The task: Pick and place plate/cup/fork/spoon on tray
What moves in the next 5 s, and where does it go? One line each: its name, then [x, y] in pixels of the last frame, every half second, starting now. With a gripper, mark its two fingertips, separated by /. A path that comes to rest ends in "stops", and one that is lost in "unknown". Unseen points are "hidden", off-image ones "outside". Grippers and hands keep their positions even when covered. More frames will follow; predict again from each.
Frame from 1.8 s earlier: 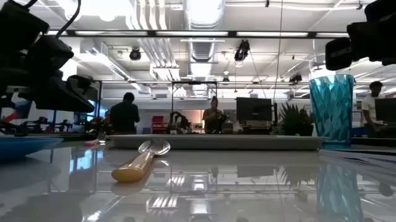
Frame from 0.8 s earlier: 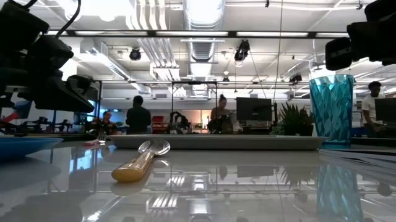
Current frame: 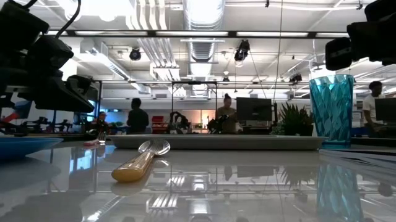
robot's left gripper: [93, 107]/[93, 107] [93, 107]/[93, 107] [93, 107]/[93, 107] [93, 107]/[93, 107] [100, 94]/[100, 95] outside outside outside outside outside outside
robot's right gripper: [352, 41]/[352, 41] [352, 41]/[352, 41] [352, 41]/[352, 41] [352, 41]/[352, 41] [352, 40]/[352, 40] [352, 31]/[352, 31] outside outside outside [300, 29]/[300, 29] [320, 52]/[320, 52]

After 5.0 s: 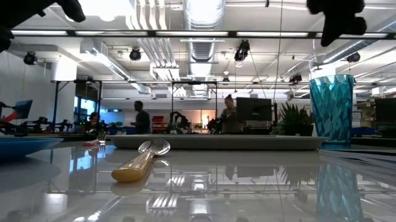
teal faceted cup: [332, 111] [332, 111] [332, 111] [334, 112] [341, 111] [310, 110] [279, 110] [249, 109] [247, 112] stops
robot's right gripper: [320, 52]/[320, 52] [317, 63]/[323, 66] [322, 77]/[328, 77] [329, 87]/[332, 87] [332, 86]/[332, 86] [302, 57]/[302, 57] [264, 63]/[264, 63] [245, 88]/[245, 88] [243, 95]/[243, 95] [241, 84]/[243, 85] [232, 43]/[236, 48]

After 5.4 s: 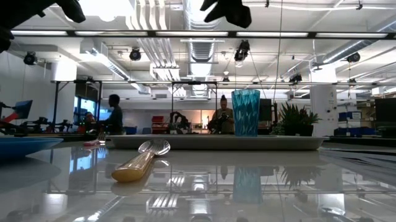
spoon with yellow handle: [142, 161] [142, 161] [142, 161] [142, 161] [172, 162] [188, 160] [198, 156] [208, 153] stops
robot's right gripper: [204, 13]/[207, 21] [154, 31]/[160, 39] [137, 108]/[149, 114] [136, 116]/[162, 124] [147, 160]/[173, 160] [169, 167]/[181, 165] [174, 165]/[175, 165] [171, 99]/[171, 99] [173, 103]/[182, 107] [185, 150]/[200, 146] [191, 172]/[197, 170]

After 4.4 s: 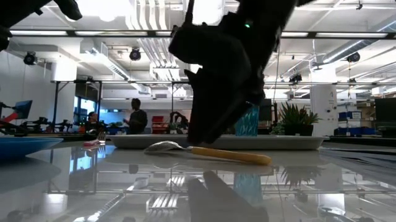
spoon with yellow handle: [208, 153] [206, 152] [205, 152] [231, 49] hidden hidden hidden hidden hidden hidden hidden
robot's right gripper: [186, 146]/[201, 145] [189, 171]/[198, 167] [192, 161]/[194, 161] [214, 49]/[215, 52] outside outside outside outside outside outside outside

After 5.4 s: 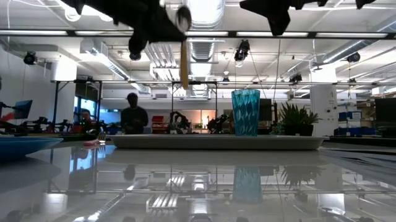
spoon with yellow handle: [184, 47] [181, 104] [176, 120] hidden hidden hidden hidden hidden hidden hidden hidden
robot's left gripper: [186, 33]/[186, 33] [186, 91]/[186, 91] [183, 116]/[183, 116] [179, 119]/[180, 118] [181, 115]/[184, 112] [178, 119]/[178, 119] [191, 109]/[191, 109] [180, 124]/[180, 124] [179, 139]/[179, 139] [173, 137]/[173, 137] [168, 139]/[168, 139]
robot's right gripper: outside/[239, 2] [252, 0]/[247, 19] outside/[251, 17] [259, 3]/[252, 23] [263, 12]/[257, 31] [263, 11]/[256, 30] [263, 13]/[257, 31] stops

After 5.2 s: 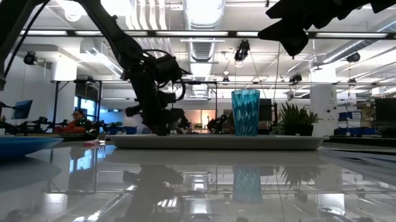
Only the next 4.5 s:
fork with pink handle: [95, 141] [95, 141] [95, 141] [94, 141] [92, 142] [95, 138] [113, 123] [137, 118] [144, 130] hidden
robot's left gripper: [167, 136]/[167, 136] [144, 112]/[144, 112] [106, 128]/[106, 128] [102, 137]/[107, 137] [95, 142]/[105, 143] [102, 143]/[103, 143] [123, 119]/[124, 119] [147, 113]/[149, 113] [149, 131]/[151, 130] [147, 131]/[152, 131]
robot's right gripper: [264, 14]/[257, 33] [265, 16]/[258, 35] [273, 15]/[263, 34] [275, 13]/[265, 33] [275, 13]/[265, 33] [275, 13]/[265, 33] [275, 13]/[265, 33] [276, 12]/[265, 32] [284, 7]/[270, 29] [283, 7]/[270, 28]

